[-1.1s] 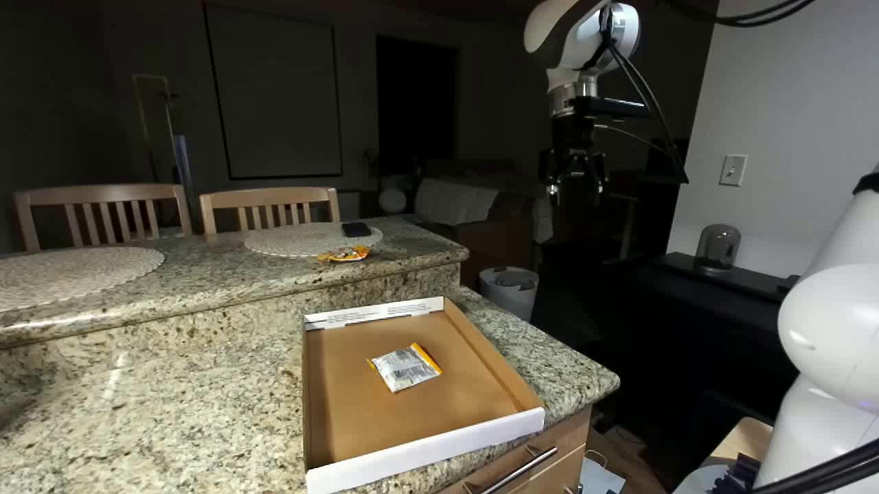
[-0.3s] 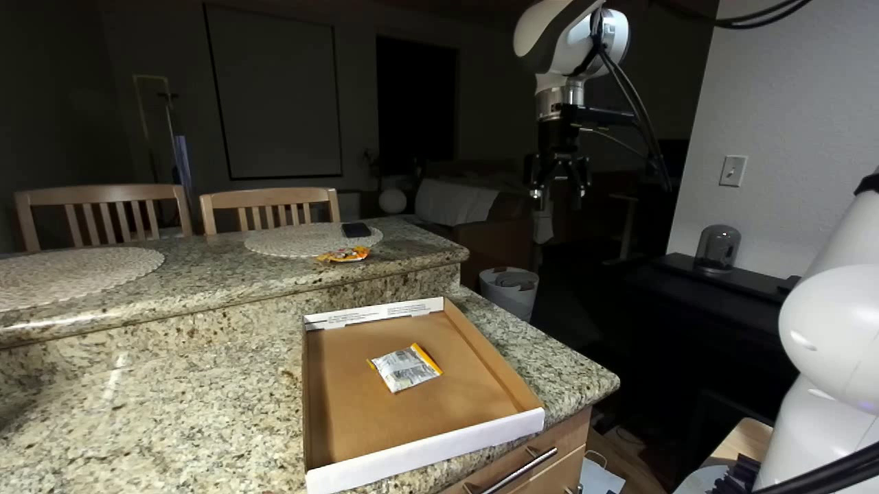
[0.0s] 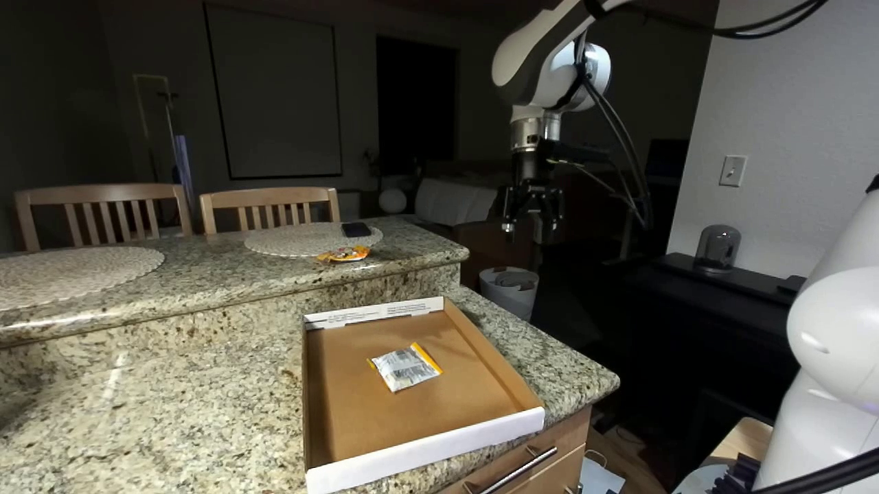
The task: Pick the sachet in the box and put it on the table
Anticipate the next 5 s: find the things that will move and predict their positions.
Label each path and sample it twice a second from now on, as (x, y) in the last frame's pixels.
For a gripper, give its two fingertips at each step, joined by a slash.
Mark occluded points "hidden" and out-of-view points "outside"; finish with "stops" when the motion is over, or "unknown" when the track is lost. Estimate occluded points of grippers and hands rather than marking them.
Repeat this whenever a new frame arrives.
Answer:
white and yellow sachet: (405, 368) (405, 368) (405, 368) (405, 368) (405, 368) (405, 368) (405, 368) (405, 368) (398, 366) (392, 362) (385, 354)
gripper: (548, 242)/(515, 244) (478, 291)/(441, 295) (449, 302)/(410, 312) (463, 303)/(427, 316) (472, 319)/(445, 342) (468, 317)/(450, 343) (454, 320)/(435, 347) (408, 340)/(387, 373) (391, 355)/(373, 384) (382, 369)/(373, 382) (372, 361)/(370, 363)

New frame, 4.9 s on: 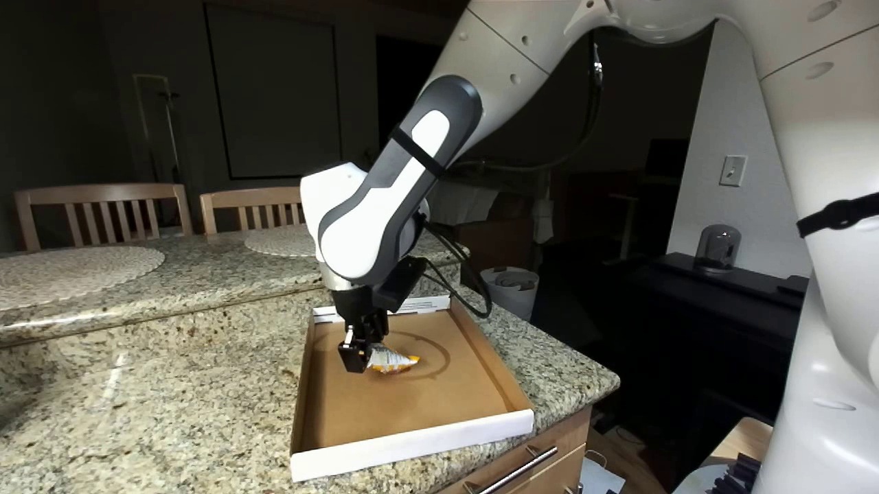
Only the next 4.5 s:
white and yellow sachet: (387, 358) (367, 325) (347, 292) (321, 221) (331, 181) (327, 246) stops
gripper: (376, 364)/(373, 368) (356, 329)/(351, 335) (335, 298)/(333, 299) (310, 220)/(308, 221) (330, 168)/(323, 168) (331, 158)/(304, 155) (331, 250)/(288, 257) (366, 340)/(322, 364) (399, 346)/(341, 376) (398, 269)/(322, 292)

